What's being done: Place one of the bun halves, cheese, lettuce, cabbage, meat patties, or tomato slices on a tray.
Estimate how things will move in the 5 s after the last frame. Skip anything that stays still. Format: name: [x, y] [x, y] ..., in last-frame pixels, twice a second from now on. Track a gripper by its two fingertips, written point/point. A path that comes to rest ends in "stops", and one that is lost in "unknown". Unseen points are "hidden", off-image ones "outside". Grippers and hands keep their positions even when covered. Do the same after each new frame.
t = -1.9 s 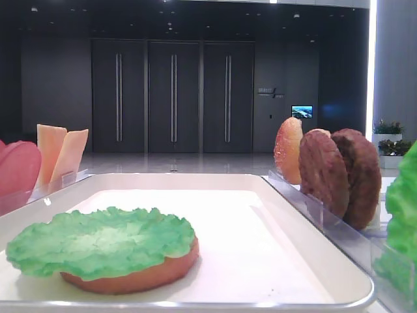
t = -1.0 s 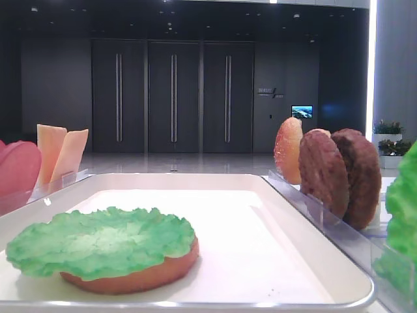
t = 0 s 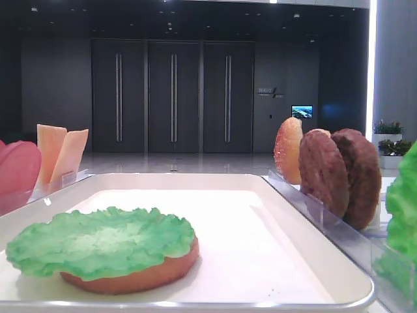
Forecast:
red tomato slice: [14, 180] [14, 180] [14, 180] [14, 180] [14, 180] [14, 180] [14, 180] [13, 180] [14, 180] [15, 179] [19, 160]
robot's left gripper: outside outside outside outside [24, 107]/[75, 106] [4, 126]/[56, 132] outside/[48, 169] outside/[47, 184] [3, 171]/[42, 182] [13, 174]/[19, 175] [29, 148]/[35, 149]

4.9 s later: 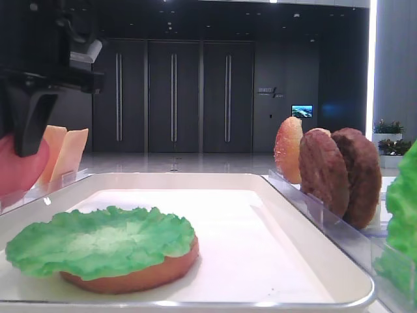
red tomato slice: [18, 167] [26, 124] [46, 95] [86, 85] [125, 75] [142, 117] [122, 134] [105, 139] [104, 154] [108, 176] [101, 193]
robot's left gripper: [20, 158]/[25, 159] [41, 111]/[46, 112] [10, 59]/[16, 60] outside [117, 67]/[123, 61] [136, 103]/[142, 96] [99, 128]/[104, 120] [100, 127]/[105, 120] [91, 143]/[96, 136] [97, 168]/[102, 161] [94, 174]/[100, 165]

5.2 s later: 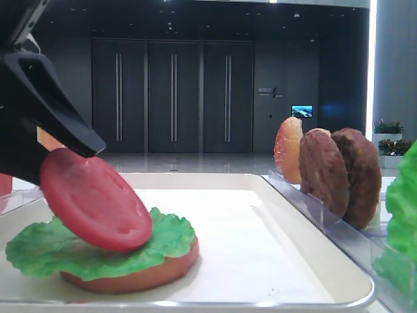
red tomato slice: [96, 200] [90, 207] [92, 211] [88, 219] [85, 226] [82, 234] stops
robot's left gripper: [85, 186]/[107, 155] [70, 196]/[104, 155] [58, 191]/[94, 155] [43, 197]/[83, 163] [65, 164]/[100, 132] [8, 91]/[39, 77] outside outside outside stops

